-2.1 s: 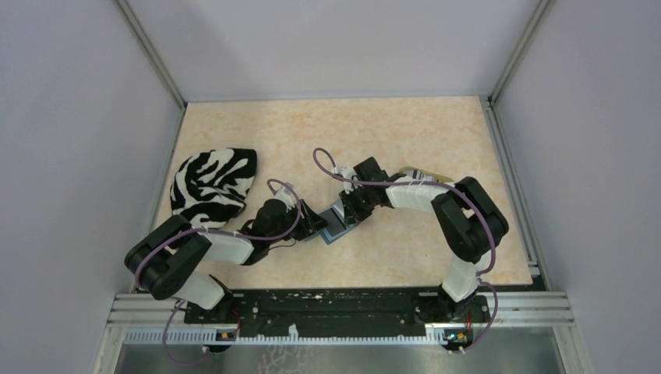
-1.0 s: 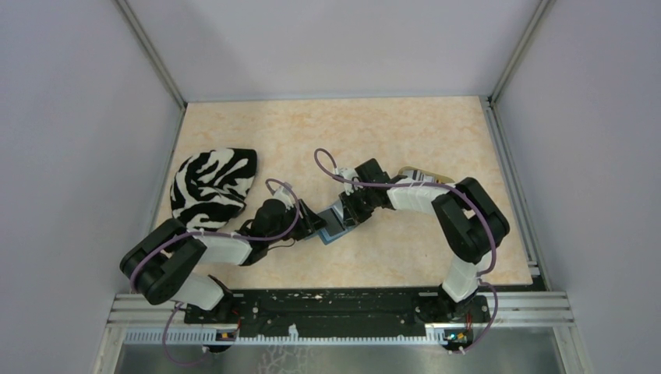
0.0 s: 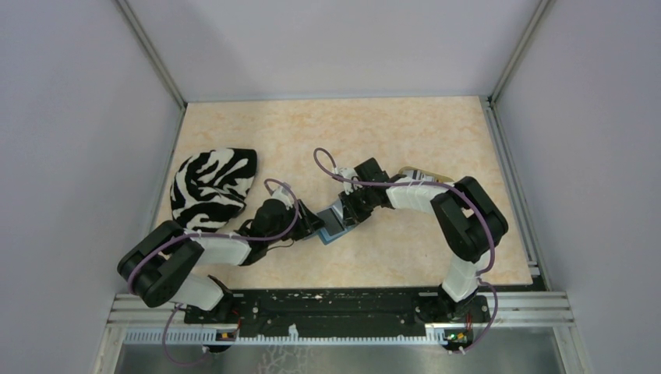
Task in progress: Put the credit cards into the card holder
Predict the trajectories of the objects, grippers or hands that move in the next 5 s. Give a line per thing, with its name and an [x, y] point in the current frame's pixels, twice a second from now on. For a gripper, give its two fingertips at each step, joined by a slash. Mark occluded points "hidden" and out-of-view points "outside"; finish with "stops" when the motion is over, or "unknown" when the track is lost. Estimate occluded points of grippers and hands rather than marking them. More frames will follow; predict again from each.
dark grey credit card: [330, 221] [331, 221] [331, 222] [331, 222] [332, 222] [332, 221] [339, 214] [349, 211] stops
robot's left gripper: [318, 226]/[327, 222] [318, 221]/[325, 217] [318, 221]/[326, 217] [317, 221]/[325, 217] [318, 221]/[325, 217] [320, 219]/[327, 215] [327, 216]/[334, 213] [346, 206]/[354, 202] [348, 200]/[357, 199] [320, 189]/[335, 193] [316, 219]/[325, 222]
robot's right gripper: [344, 225]/[345, 224] [344, 225]/[345, 224] [344, 225]/[345, 224] [344, 225]/[345, 224] [344, 225]/[345, 224] [343, 225]/[344, 224] [345, 221]/[348, 218] [372, 188]/[377, 183] [392, 172]/[412, 152] [424, 172]/[440, 173] [426, 181]/[443, 189]

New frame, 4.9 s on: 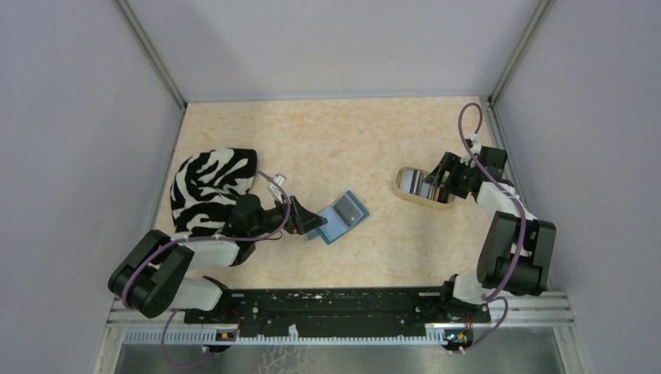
robot's right gripper: [426, 180]/[442, 187] [423, 181]/[442, 191] [419, 178]/[433, 188] [416, 179]/[426, 187] [412, 182]/[422, 191] [416, 182]/[423, 190] [424, 183]/[429, 190] [428, 185]/[434, 192] [435, 190]/[438, 194] [439, 192]/[441, 195] [444, 194]/[445, 195]

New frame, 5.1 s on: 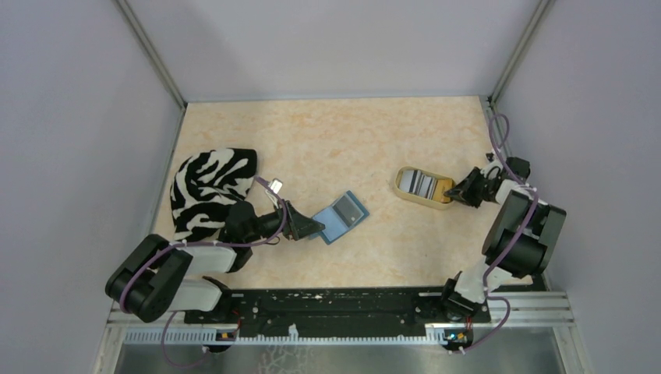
gold credit card: [445, 190] [455, 178] [388, 188] [364, 211] [361, 216] [356, 219] [351, 215] [349, 215] [349, 220] [334, 222] [332, 223]
robot's left gripper: [318, 223]/[324, 225] [317, 222]/[324, 225] [330, 226]/[331, 233] [351, 221]/[352, 229] [357, 219]/[357, 219] [350, 225]/[350, 225] [348, 220]/[348, 220] [342, 215]/[343, 219] [341, 218]/[341, 218] [324, 219]/[324, 219] [325, 220]/[325, 220]
robot's right gripper: [446, 194]/[446, 194] [458, 182]/[458, 182] [387, 195]/[387, 195] [367, 216]/[367, 216] [365, 220]/[364, 215] [365, 223]/[365, 209] [357, 226]/[356, 224] [357, 226]/[357, 226] [356, 234]/[355, 229] [355, 209]/[367, 196] [356, 210]/[364, 204]

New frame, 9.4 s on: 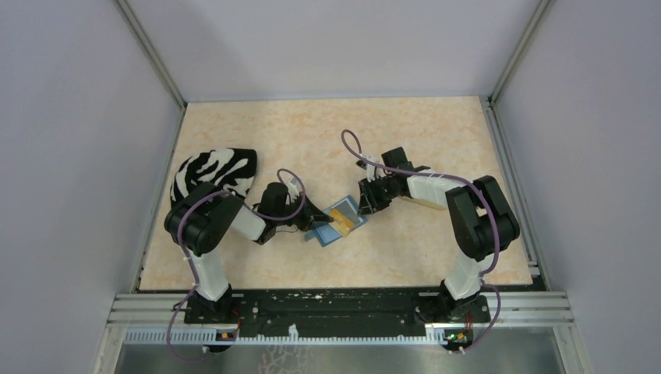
robot's right gripper: [357, 214]/[361, 212] [357, 214]/[361, 212] [356, 215]/[362, 212] [355, 201]/[363, 190] [330, 227]/[330, 225] [334, 221]/[334, 220] [337, 218]/[338, 217] [338, 218]/[338, 217] [337, 215]/[338, 214] [335, 210]/[337, 208] [331, 219]/[331, 217]

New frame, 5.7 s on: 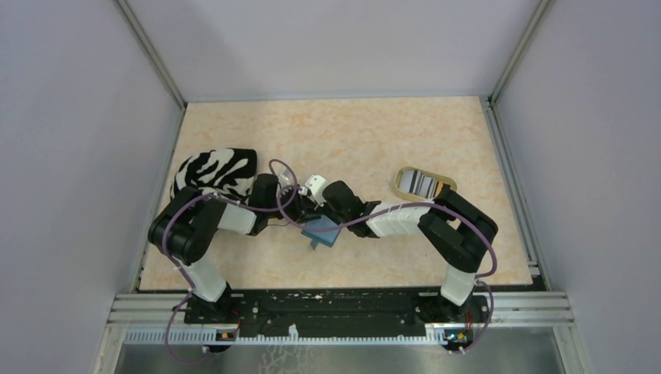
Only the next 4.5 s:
gold credit card: hidden [327, 210] [327, 209] [327, 209] [327, 211] [339, 210] [350, 210] stops
robot's left gripper: [320, 215]/[324, 212] [311, 211]/[323, 207] [283, 204]/[300, 206] [291, 242]/[299, 238] [297, 247]/[304, 241] [305, 227]/[311, 224] [297, 198]/[307, 196] [305, 159]/[321, 166] [302, 161]/[320, 170] [299, 163]/[317, 172]
robot's right gripper: [331, 206]/[331, 205] [334, 201]/[338, 195] [336, 217]/[346, 199] [341, 212]/[353, 201] [339, 209]/[345, 203] [354, 208]/[356, 207] [375, 194]/[384, 187] [372, 179]/[383, 156] [384, 184]/[400, 161] [392, 180]/[410, 159]

